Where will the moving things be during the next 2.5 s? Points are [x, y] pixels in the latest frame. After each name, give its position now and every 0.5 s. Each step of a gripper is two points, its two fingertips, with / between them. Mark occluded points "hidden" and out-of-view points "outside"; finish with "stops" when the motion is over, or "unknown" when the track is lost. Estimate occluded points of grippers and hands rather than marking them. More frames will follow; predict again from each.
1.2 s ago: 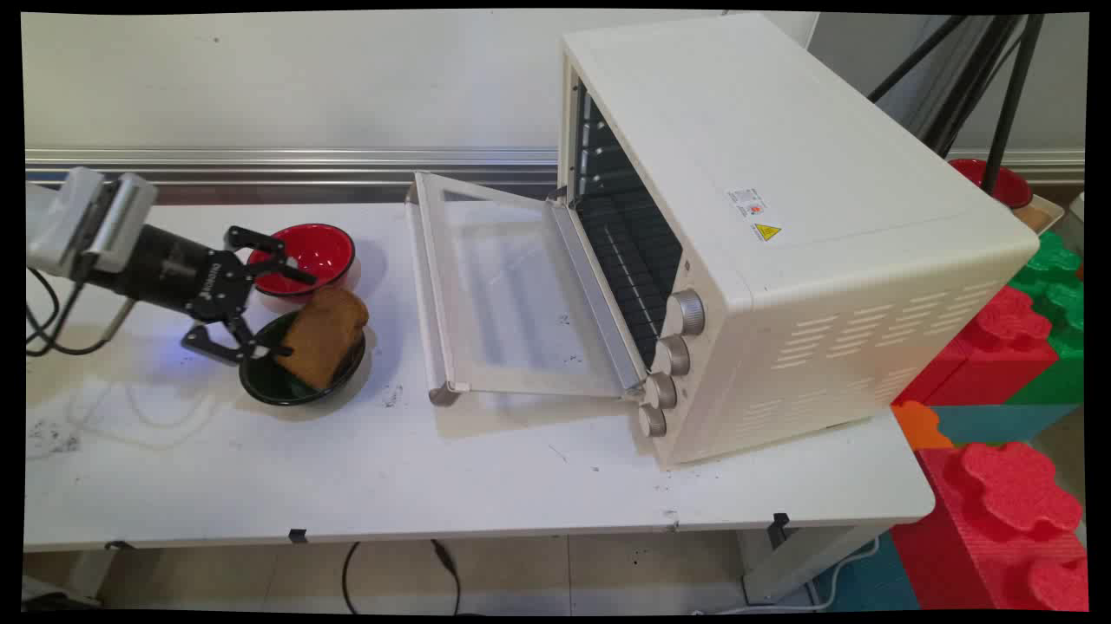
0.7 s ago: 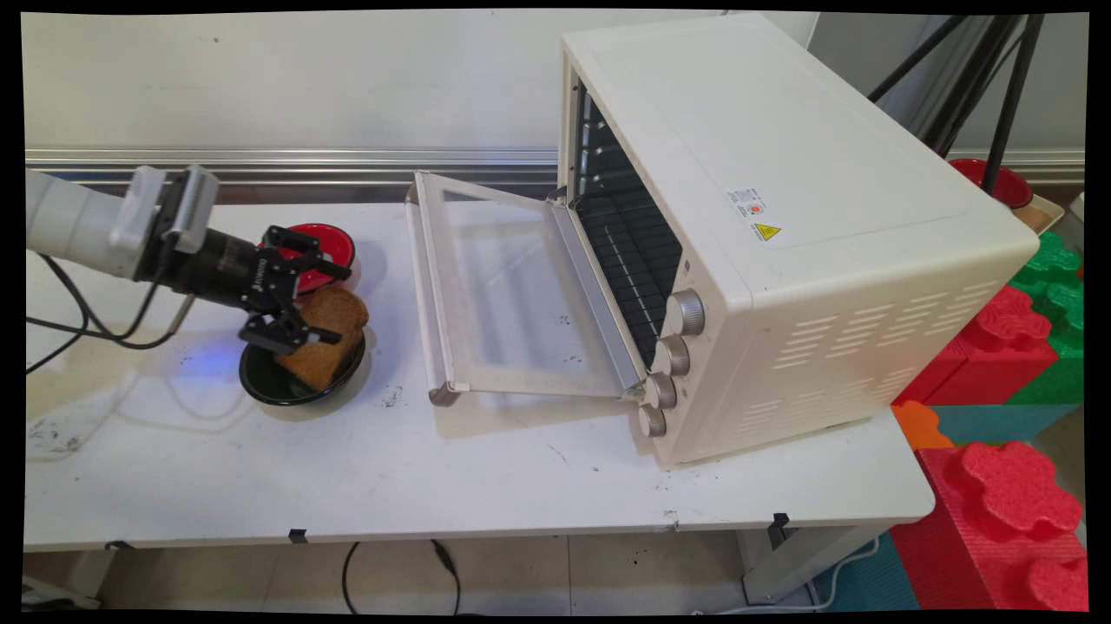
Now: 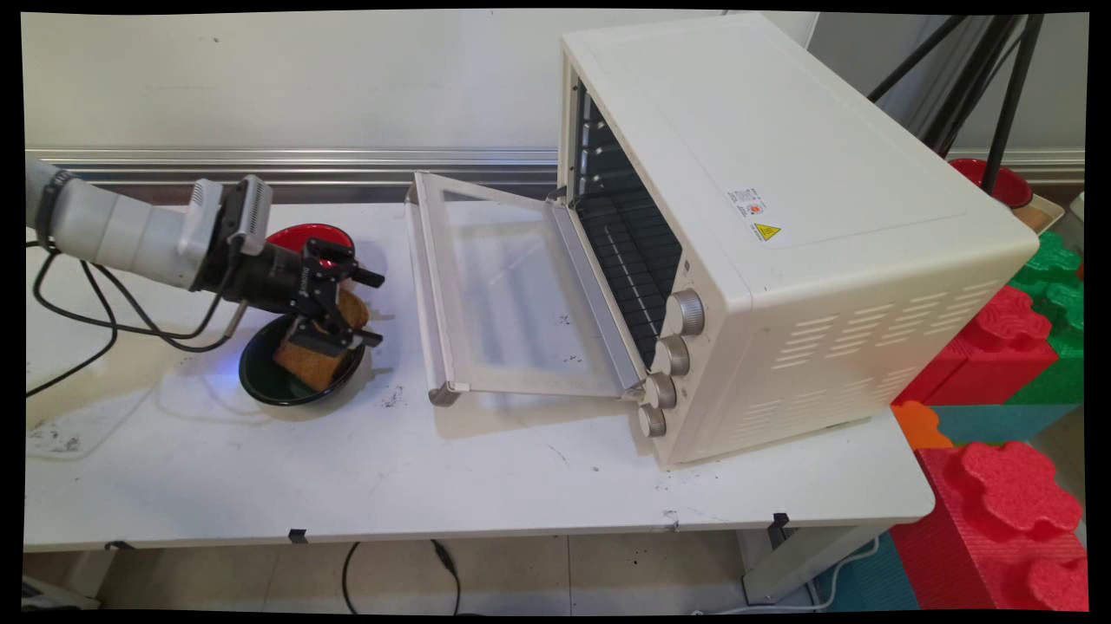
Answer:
glass oven door: [514, 293] [514, 293] [515, 288] [517, 282] [527, 269] [545, 250]
black robot gripper: [382, 281]/[380, 340] [411, 312]/[408, 327] [418, 301]/[415, 312] [423, 287]/[421, 298] [441, 254]/[440, 264] [471, 204]/[470, 214]

